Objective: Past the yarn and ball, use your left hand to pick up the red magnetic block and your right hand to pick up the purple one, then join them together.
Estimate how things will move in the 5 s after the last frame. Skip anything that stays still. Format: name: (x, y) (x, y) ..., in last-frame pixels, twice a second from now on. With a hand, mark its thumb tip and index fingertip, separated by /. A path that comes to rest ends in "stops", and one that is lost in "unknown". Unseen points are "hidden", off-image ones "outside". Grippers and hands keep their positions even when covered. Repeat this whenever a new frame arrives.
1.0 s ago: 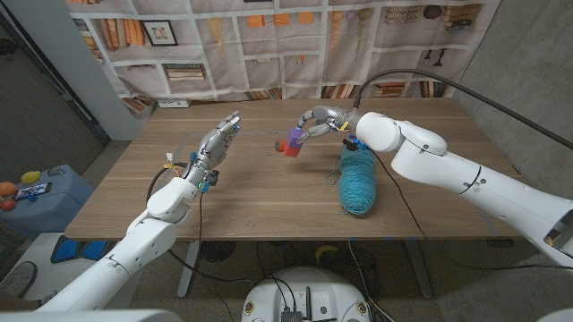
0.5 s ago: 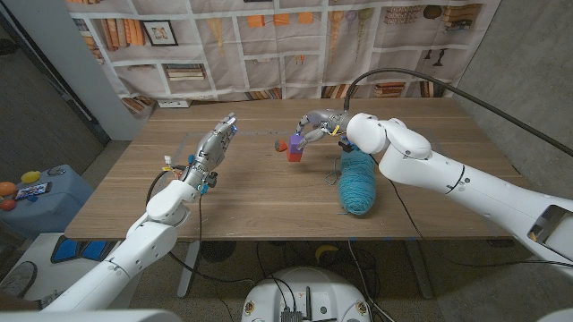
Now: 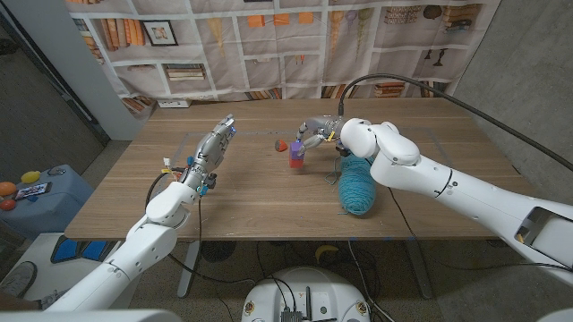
left robot hand: (233, 121)/(231, 115) (233, 121)/(232, 115) (233, 122)/(232, 117) (233, 123)/(232, 117) (232, 122)/(231, 116) (230, 123)/(229, 117) (228, 123)/(227, 118) (226, 123)/(226, 118) (225, 122)/(224, 117) (223, 122)/(222, 116) (220, 122)/(220, 117)
right robot hand: (298, 154)/(298, 140) (301, 159)/(300, 145) (302, 162)/(301, 147) (301, 163)/(300, 148) (300, 164)/(300, 149) (299, 165)/(299, 149) (297, 165)/(296, 149) (295, 164)/(295, 148) (294, 161)/(295, 143) (294, 156)/(296, 137) (295, 144)/(302, 126)

